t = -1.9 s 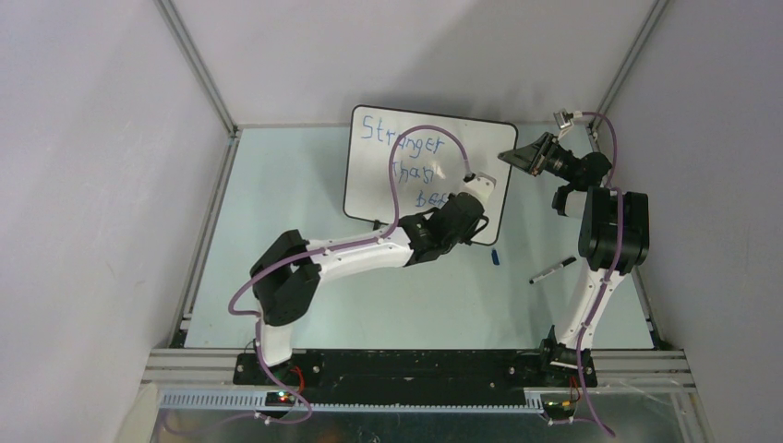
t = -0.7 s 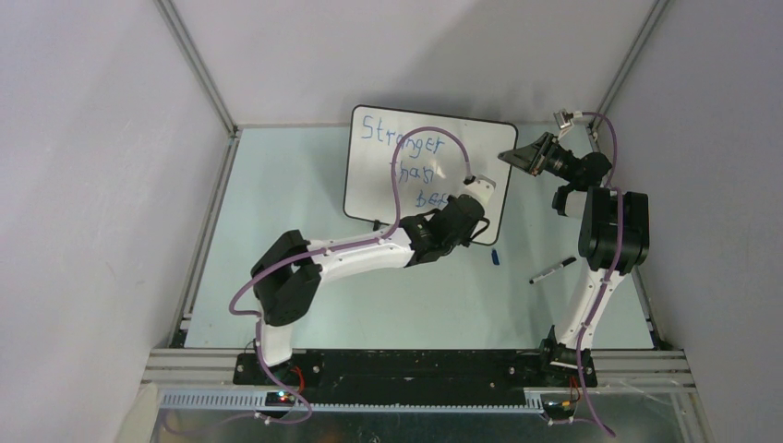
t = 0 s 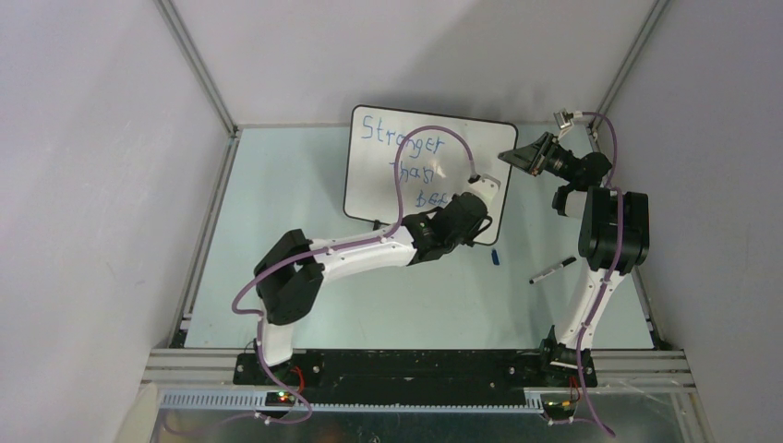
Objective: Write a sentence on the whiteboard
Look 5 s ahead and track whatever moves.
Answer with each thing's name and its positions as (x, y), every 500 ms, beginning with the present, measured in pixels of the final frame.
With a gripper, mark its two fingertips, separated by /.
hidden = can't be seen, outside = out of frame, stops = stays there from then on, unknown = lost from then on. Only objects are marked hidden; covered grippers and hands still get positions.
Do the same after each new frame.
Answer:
robot's left gripper: (471, 221)/(473, 222) (469, 220)/(471, 221) (472, 220)/(474, 221) (480, 221)/(481, 222) (480, 224)/(482, 225) (475, 222)/(477, 223) (462, 216)/(464, 217) (422, 215)/(424, 216) (387, 219)/(389, 220) stops
robot's right gripper: (499, 154)/(499, 154) (499, 154)/(499, 154) (499, 154)/(499, 154) (500, 154)/(500, 154) (500, 154)/(500, 154) (501, 154)/(501, 154) (502, 155)/(502, 155) (500, 160)/(500, 160) (497, 164)/(497, 164) (499, 169)/(501, 167) (523, 176)/(530, 173)

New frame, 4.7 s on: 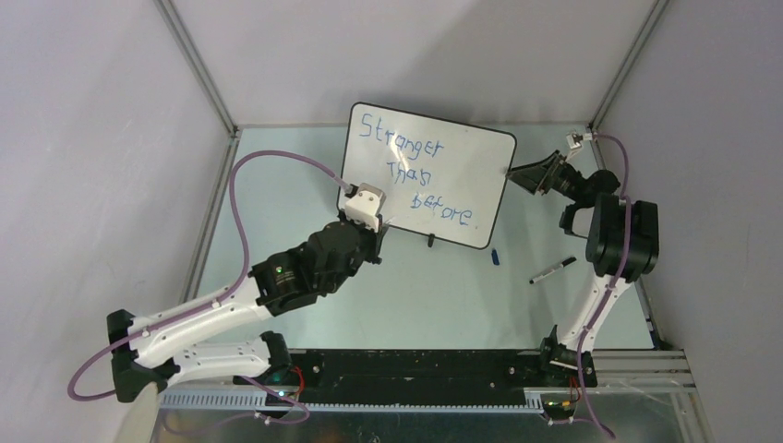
white marker with blue ink: (383, 226) (375, 233) (366, 240) (364, 249) (365, 251) (366, 252) (365, 252) (364, 253) (364, 253) (367, 252) (372, 249)
robot's left gripper: (384, 223)/(386, 224) (373, 229)/(375, 230) (359, 239)/(361, 240) (365, 248)/(367, 249) (364, 251)/(366, 252) stops
robot's right gripper: (508, 172)/(512, 168) (540, 182)/(551, 181) (515, 207)/(544, 217) (505, 242)/(533, 252) (494, 266)/(514, 269) (491, 262)/(507, 264) (492, 259)/(504, 260) (499, 250)/(511, 253) (499, 255)/(510, 261) (494, 259)/(505, 265) (500, 260)/(502, 261)

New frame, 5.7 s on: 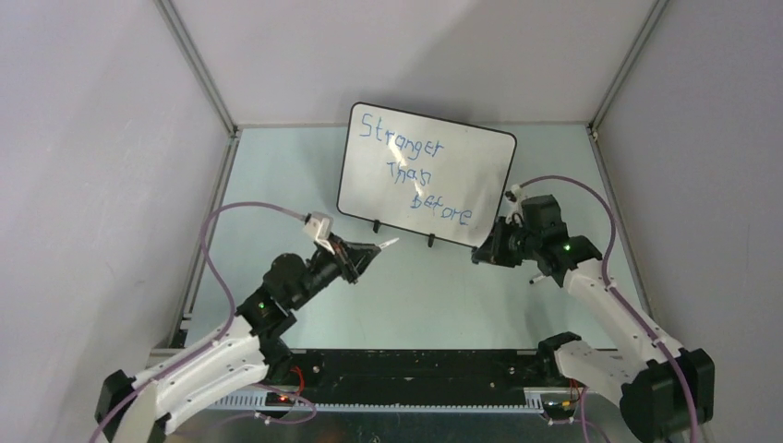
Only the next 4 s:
white marker with blue ink: (379, 246) (388, 231) (396, 217) (389, 215) (387, 220) (388, 227) stops
blue marker cap: (475, 256) (465, 253) (456, 249) (441, 229) (427, 224) (418, 228) (413, 232) stops
robot's left gripper: (377, 246)/(378, 247) (401, 231)/(401, 232) (394, 213)/(395, 214) (387, 211)/(387, 211) (383, 218)/(384, 218) (381, 225)/(382, 225) stops
robot's right gripper: (475, 257)/(477, 258) (452, 285)/(453, 284) (460, 253)/(462, 251) (450, 224)/(452, 222) (428, 228)/(429, 226) (422, 228)/(424, 225) (417, 233)/(418, 231) stops

